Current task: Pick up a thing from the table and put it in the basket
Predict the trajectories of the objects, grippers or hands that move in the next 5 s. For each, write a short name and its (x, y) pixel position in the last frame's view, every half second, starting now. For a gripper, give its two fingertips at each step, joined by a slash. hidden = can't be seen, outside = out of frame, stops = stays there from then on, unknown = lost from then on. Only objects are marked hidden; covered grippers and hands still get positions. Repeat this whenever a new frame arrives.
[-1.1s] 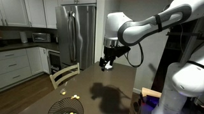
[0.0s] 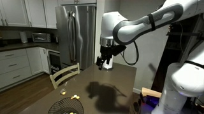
gripper: (107, 64)/(100, 69) (99, 63)/(94, 68) (92, 66)/(88, 71) (87, 76)/(84, 82) (83, 89)/(81, 96) (79, 86)/(78, 93) (78, 83)/(78, 89) (79, 86)/(78, 91) (78, 89)/(78, 94) (78, 92)/(77, 98) (77, 96)/(77, 101)

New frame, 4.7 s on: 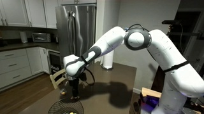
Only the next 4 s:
small white piece: (75, 96) hidden hidden hidden (68, 90) (68, 92) (68, 97) (69, 100) (70, 103)
gripper: (77, 94)/(77, 100) (77, 97)/(77, 101) (75, 99)/(75, 100) (71, 97)/(71, 97) (70, 89)/(70, 89) (69, 91)/(68, 92) (70, 98)/(70, 99) (71, 99)/(71, 101) (71, 96)/(72, 104)

